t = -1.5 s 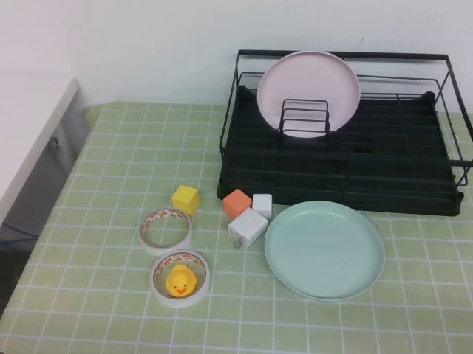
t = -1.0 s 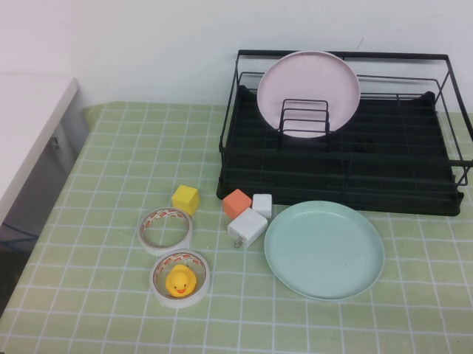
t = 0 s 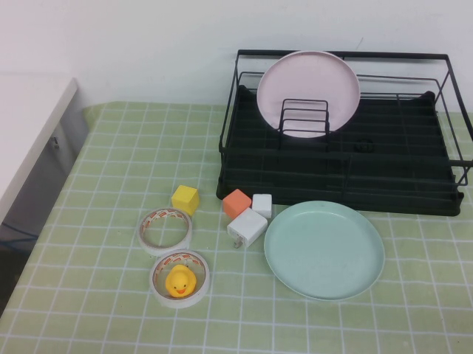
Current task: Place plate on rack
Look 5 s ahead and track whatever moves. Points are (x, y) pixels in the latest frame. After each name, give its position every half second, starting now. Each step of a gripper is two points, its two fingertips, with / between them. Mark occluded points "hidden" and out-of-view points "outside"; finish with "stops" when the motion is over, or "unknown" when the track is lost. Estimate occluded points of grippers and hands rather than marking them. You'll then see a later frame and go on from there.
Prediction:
mint green plate: (324, 250) (324, 250) (324, 250) (324, 250) (324, 250) (331, 253) (368, 260) (362, 243) (355, 227) (352, 210) (354, 175)
robot's left gripper: outside (61, 219)/(62, 219) (211, 198)/(211, 198) (282, 236)/(313, 241) (299, 248)/(330, 247) (313, 248)/(316, 248) (342, 240)/(342, 240) (345, 192)/(346, 192) (307, 183)/(308, 183) (302, 166)/(302, 166) (285, 164)/(306, 168)
robot's right gripper: outside outside outside outside outside outside outside outside (469, 196)/outside (372, 231)/(377, 224) (366, 195)/(375, 183)

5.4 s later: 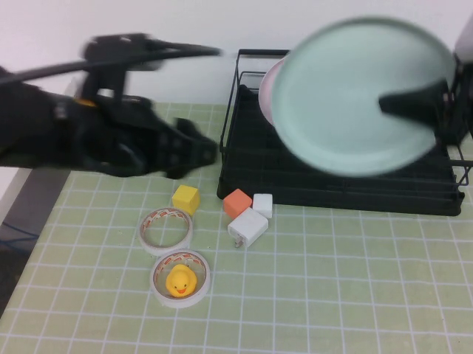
mint green plate: (364, 97) (338, 27) (322, 49) (319, 65) (317, 79) (316, 92) (315, 104) stops
robot's left gripper: (204, 132)/(231, 135) (132, 232)/(132, 232) (91, 279)/(91, 279) (90, 290)/(90, 290) (92, 302)/(92, 302) (94, 328)/(94, 328) outside outside outside stops
robot's right gripper: (380, 99)/(391, 82) (360, 15)/outside (340, 47)/(349, 29) (337, 71)/(346, 56) (335, 76)/(344, 61) (334, 54)/(350, 38) outside outside outside outside outside

